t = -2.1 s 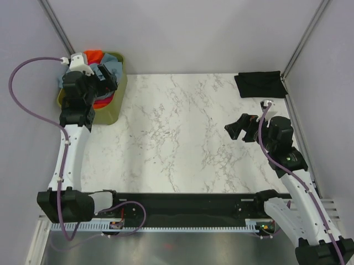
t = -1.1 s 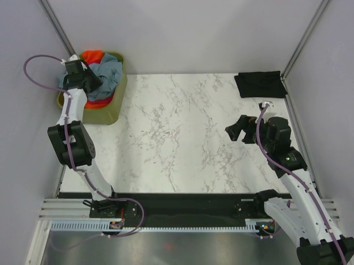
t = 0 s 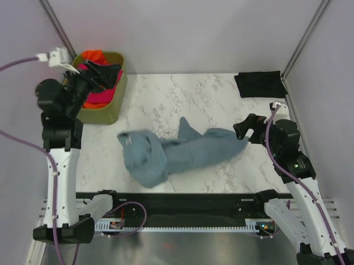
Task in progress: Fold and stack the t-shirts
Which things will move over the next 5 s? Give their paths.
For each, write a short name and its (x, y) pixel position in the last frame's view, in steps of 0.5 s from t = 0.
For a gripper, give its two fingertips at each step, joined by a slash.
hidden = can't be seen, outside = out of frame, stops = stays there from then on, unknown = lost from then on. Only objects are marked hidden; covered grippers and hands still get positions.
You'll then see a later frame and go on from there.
blue-grey t-shirt: (174, 153) (186, 172) (186, 172) (186, 172) (188, 165) (190, 132) (181, 101) (189, 113) (190, 113) (192, 117) (192, 124)
robot's left gripper: (102, 67)/(119, 64) (121, 131)/(136, 125) (129, 153)/(145, 146) (129, 159)/(144, 151) (142, 150)/(142, 150) (146, 62)/(146, 62) (125, 119)/(141, 119) (131, 140)/(145, 135) (145, 132)/(158, 127) (139, 148)/(152, 142) (130, 154)/(141, 147)
robot's right gripper: (234, 125)/(252, 127) (221, 140)/(238, 142) (194, 124)/(211, 124) (187, 121)/(199, 119) (195, 122)/(195, 122) (244, 59)/(244, 59) (257, 112)/(267, 118) (241, 115)/(255, 122) (219, 122)/(234, 126) (228, 132)/(242, 139) (232, 150)/(246, 159)

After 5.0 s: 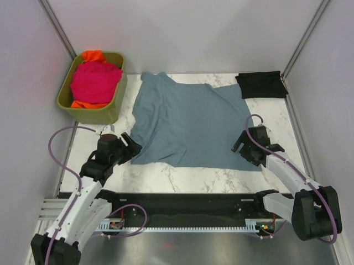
robot's left gripper: (130, 154)/(141, 147) (142, 157)/(152, 153) (154, 134)/(160, 132) (154, 138)/(160, 137) (156, 138)/(159, 138) (154, 136)/(155, 136) (151, 133)/(151, 133) (141, 139)/(141, 139) (142, 141)/(142, 141) (143, 142)/(143, 142) (111, 119)/(111, 119)
robot's right gripper: (232, 150)/(246, 159) (191, 144)/(206, 145) (187, 148)/(202, 147) (197, 145)/(213, 146) (199, 149)/(215, 149) (200, 150)/(215, 150) (213, 145)/(229, 148) (251, 160)/(262, 173) (255, 163)/(260, 171) (255, 159)/(255, 159) (295, 104)/(295, 104)

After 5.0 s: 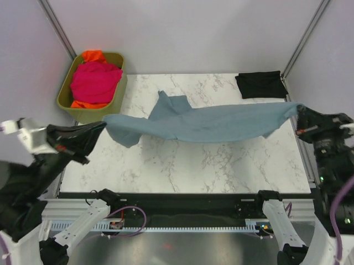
blue-grey t-shirt: (198, 122) (211, 161) (211, 146) (222, 127) (228, 130) (229, 131) (217, 132) (204, 136) (203, 137) (199, 139) (199, 139)
robot's left gripper: (106, 119)/(106, 119) (35, 140)/(35, 140) (135, 11)/(135, 11) (131, 68)/(144, 66) (170, 94)/(184, 96) (179, 113)/(192, 111) (130, 109)/(143, 102) (153, 119)/(167, 115) (157, 138)/(171, 134) (131, 151)/(146, 143) (127, 141)/(142, 134)
robot's right gripper: (301, 104)/(301, 104) outside (278, 61)/(278, 61) (249, 86)/(264, 96) (218, 106)/(235, 111) (199, 128)/(216, 130) (162, 137)/(179, 135) (184, 112)/(202, 113) (209, 126)/(226, 129) (226, 127)/(241, 134) (225, 120)/(241, 126)

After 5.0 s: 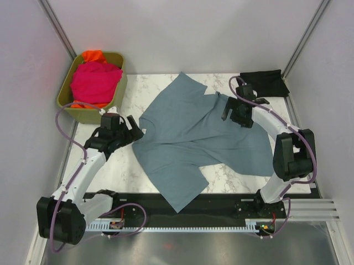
robot's left gripper: (127, 140)/(142, 134) (124, 136)/(141, 133) (126, 138)/(143, 136) (126, 138)/(143, 136) (127, 138)/(143, 136) (128, 138)/(144, 136) (153, 100)/(167, 98) (167, 96)/(178, 93) (154, 93)/(165, 89) (136, 83)/(149, 78) (147, 79)/(162, 76)
robot's right gripper: (225, 119)/(241, 125) (229, 110)/(241, 112) (229, 112)/(239, 114) (236, 112)/(236, 112) (247, 78)/(248, 78) (252, 80)/(268, 84) (235, 98)/(251, 104) (230, 107)/(247, 112) (229, 110)/(246, 115) (229, 112)/(245, 117) (227, 117)/(243, 122)

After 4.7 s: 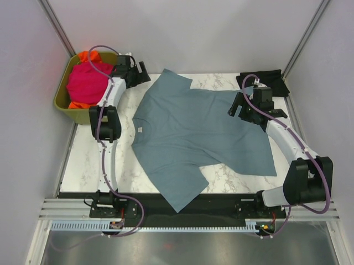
robot's left gripper: (137, 84)/(151, 79) (153, 105)/(169, 104) (153, 187)/(167, 187) (161, 199)/(174, 197) (171, 201)/(185, 203) (169, 206)/(182, 210) (175, 208)/(175, 208) (150, 200)/(150, 200) (148, 192)/(148, 192) (151, 190)/(151, 190) (151, 192)/(151, 192)
robot's right gripper: (229, 112)/(245, 117) (228, 126)/(245, 131) (233, 128)/(250, 134) (234, 131)/(252, 138) (235, 132)/(253, 138) (235, 134)/(253, 140) (236, 135)/(254, 141) (242, 141)/(259, 150) (271, 151)/(281, 169) (269, 161)/(276, 178) (274, 171)/(274, 171)

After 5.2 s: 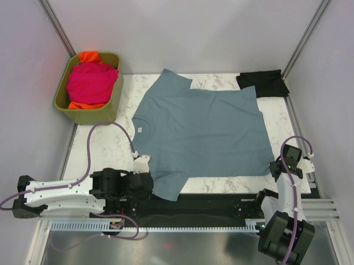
blue-grey t-shirt: (197, 135) (198, 132) (198, 126) (198, 121) (198, 120) (198, 119) (198, 119) (198, 119) (198, 119) (198, 122) (199, 127)
robot's left gripper: (151, 192)/(151, 192) (153, 175)/(153, 175) (150, 148)/(150, 148) (148, 128)/(148, 128) (151, 119)/(151, 119) (149, 116)/(149, 116) (133, 105)/(148, 104) (129, 144)/(143, 140) (132, 156)/(145, 149) (140, 148)/(140, 148) (135, 146)/(136, 146)
robot's right gripper: (273, 169)/(273, 169) (274, 158)/(274, 158) (271, 146)/(271, 146) (266, 136)/(266, 136) (266, 133)/(266, 133) (264, 132)/(264, 133) (266, 109)/(275, 122) (255, 138)/(264, 150) (261, 139)/(266, 148) (264, 146)/(264, 147) (272, 151)/(272, 151)

